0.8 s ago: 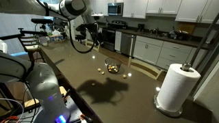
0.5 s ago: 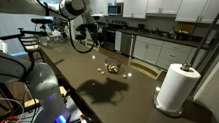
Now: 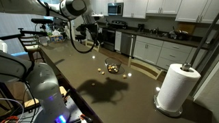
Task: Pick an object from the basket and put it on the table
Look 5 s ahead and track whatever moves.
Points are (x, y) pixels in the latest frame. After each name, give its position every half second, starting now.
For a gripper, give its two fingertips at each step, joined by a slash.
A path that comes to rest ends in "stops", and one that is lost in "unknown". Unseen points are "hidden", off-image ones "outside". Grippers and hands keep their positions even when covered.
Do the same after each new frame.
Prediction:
small round pale snack: (115, 69) (115, 69) (115, 69) (115, 69) (115, 69) (115, 69) (115, 69) (116, 69) (116, 68) (116, 66) (115, 62)
gripper: (103, 47)/(98, 46) (108, 49)/(102, 47) (112, 51)/(106, 50) (116, 56)/(109, 54) (116, 61)/(110, 58) (117, 61)/(111, 59) (118, 65)/(112, 63) (120, 68)/(114, 66) (119, 68)/(116, 66) (118, 67)/(117, 67) (116, 65)/(115, 65)

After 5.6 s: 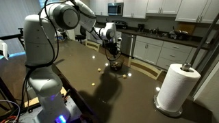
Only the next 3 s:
small round pale snack: (115, 57) (121, 60) (127, 63) (129, 70) (129, 74) (129, 76) (129, 77)
gripper: (115, 58)/(115, 58) (120, 55)/(120, 55) (128, 62)/(127, 62) (128, 70)/(128, 70) (130, 73)/(130, 73) (131, 74)/(128, 71) (128, 70)/(124, 66)

